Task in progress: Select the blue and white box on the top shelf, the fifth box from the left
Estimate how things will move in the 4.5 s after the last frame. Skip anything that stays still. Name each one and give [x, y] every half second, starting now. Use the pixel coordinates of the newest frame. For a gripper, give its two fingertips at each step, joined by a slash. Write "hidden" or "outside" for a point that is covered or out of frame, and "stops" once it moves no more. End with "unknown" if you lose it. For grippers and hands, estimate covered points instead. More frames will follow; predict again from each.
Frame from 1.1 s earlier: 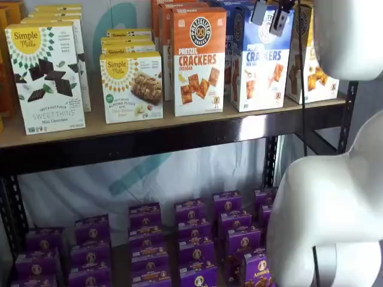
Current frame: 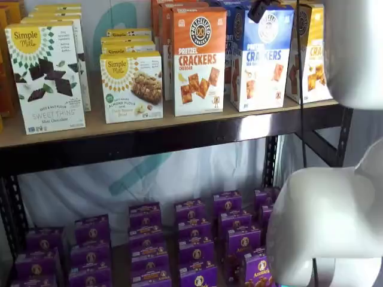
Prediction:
blue and white pretzel crackers box: [261, 58] [261, 58] [261, 58] [261, 58] [262, 58] [262, 59] [262, 59] [263, 59] [264, 59] [270, 59]
robot gripper: [251, 17]/[256, 22] [252, 17]/[257, 20] [256, 23]/[262, 28] [258, 26]/[263, 31] [258, 28]/[264, 34] [258, 31]/[264, 37] [258, 32]/[264, 37] [259, 32]/[264, 38] [260, 32]/[266, 38] [267, 29]/[272, 35]

